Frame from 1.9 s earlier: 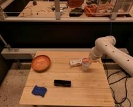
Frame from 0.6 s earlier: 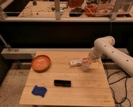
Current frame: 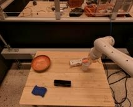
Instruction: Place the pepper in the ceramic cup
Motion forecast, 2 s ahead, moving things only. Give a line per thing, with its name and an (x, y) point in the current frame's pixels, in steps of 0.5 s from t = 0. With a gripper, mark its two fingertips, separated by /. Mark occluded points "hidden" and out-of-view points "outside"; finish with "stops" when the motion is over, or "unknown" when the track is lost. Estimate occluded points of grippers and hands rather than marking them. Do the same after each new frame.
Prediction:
robot's right gripper: (89, 61)/(88, 57) (89, 61)/(88, 57) (89, 62)/(87, 56) (89, 63)/(87, 56) (89, 64)/(86, 55)

